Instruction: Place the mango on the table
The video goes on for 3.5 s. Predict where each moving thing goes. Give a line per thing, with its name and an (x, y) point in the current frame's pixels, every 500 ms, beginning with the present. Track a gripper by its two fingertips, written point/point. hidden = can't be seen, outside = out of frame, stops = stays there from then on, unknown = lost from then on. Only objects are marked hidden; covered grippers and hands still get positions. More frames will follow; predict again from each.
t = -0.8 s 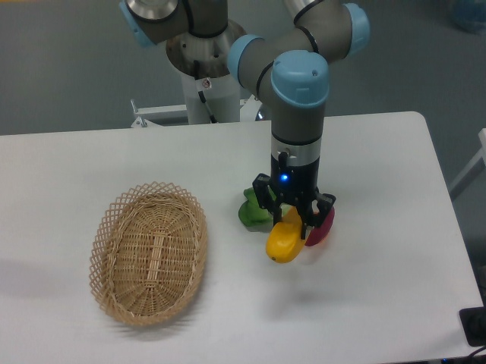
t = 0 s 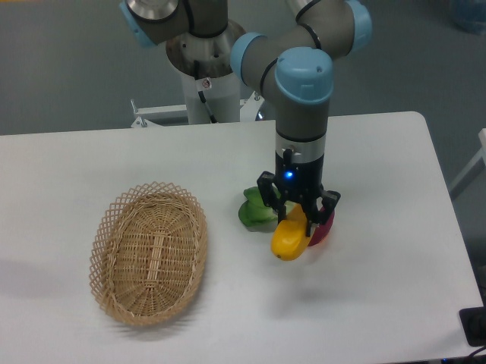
yellow mango: (292, 235) (323, 213) (354, 191) (338, 186) (323, 181) stops
gripper: (304, 233)/(284, 226) (351, 213)/(332, 205) (368, 191)/(353, 182) (345, 183)/(331, 174) (336, 184)/(321, 173) (336, 184)/(318, 171) (352, 186)/(321, 164) (367, 186)/(334, 165)

